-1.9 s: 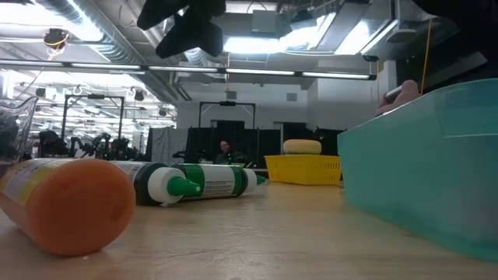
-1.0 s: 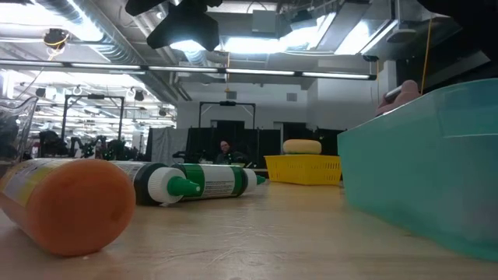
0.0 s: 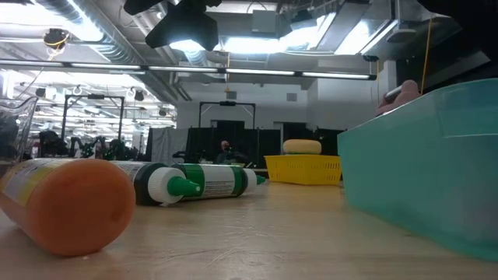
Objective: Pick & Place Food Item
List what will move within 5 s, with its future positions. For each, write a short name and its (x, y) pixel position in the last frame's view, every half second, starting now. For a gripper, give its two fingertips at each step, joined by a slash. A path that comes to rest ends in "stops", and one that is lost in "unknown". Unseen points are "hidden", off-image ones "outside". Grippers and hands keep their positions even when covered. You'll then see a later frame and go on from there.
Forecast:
orange bottle: (64, 205) (64, 205) (64, 205) (64, 205) (64, 205) (64, 205) (64, 205) (64, 205) (73, 203) (68, 196) (45, 170)
robot's left gripper: outside outside outside outside (134, 48)/(111, 41) (135, 20)/(107, 11) outside outside outside outside outside
robot's right gripper: (129, 12)/(146, 45) (128, 9)/(146, 44) outside/(135, 36) outside (231, 41)/(252, 45) outside/(186, 24) (79, 67)/(155, 103) outside/(124, 176) (38, 198)/(134, 209) (50, 233)/(113, 236) outside/(45, 102)

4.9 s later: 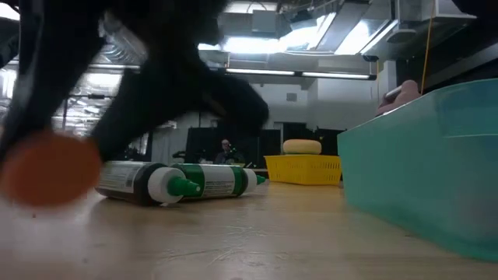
robot's right gripper: (15, 157)/(63, 169) outside outside outside outside outside outside outside outside outside outside

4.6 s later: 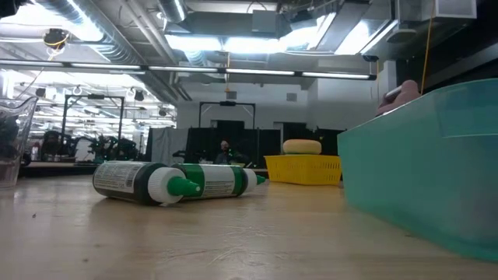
orange bottle: hidden hidden (4, 45) (1, 57) hidden hidden hidden hidden hidden hidden hidden

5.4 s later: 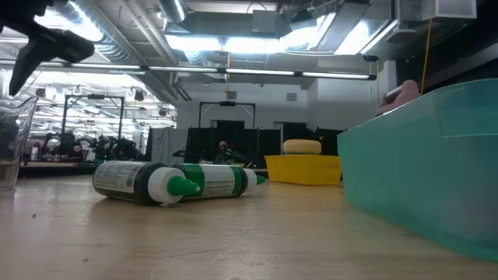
dark bottle with green nozzle: (140, 183) (140, 183) (140, 183) (140, 183) (140, 183) (118, 183) (123, 183) (109, 184) (63, 184) (16, 184) (9, 184)
robot's left gripper: (6, 92)/outside (59, 23)/outside outside outside outside outside outside outside outside outside outside
robot's right gripper: outside outside (149, 50)/(200, 75) (175, 79)/(224, 99) (185, 158)/(229, 175) (172, 185)/(207, 202) (191, 197)/(210, 205) (180, 193)/(203, 201) (34, 35)/(60, 60) outside outside

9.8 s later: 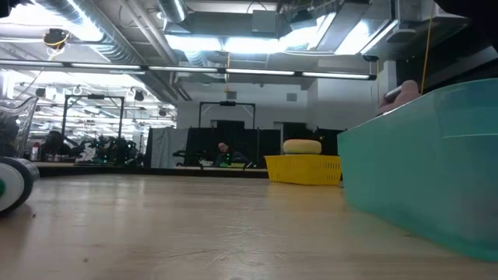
robot's right gripper: outside outside outside outside/(47, 89) outside/(53, 91) outside/(48, 88) outside/(47, 87) outside/(41, 83) outside/(38, 81) outside/(38, 81) outside/(15, 56)

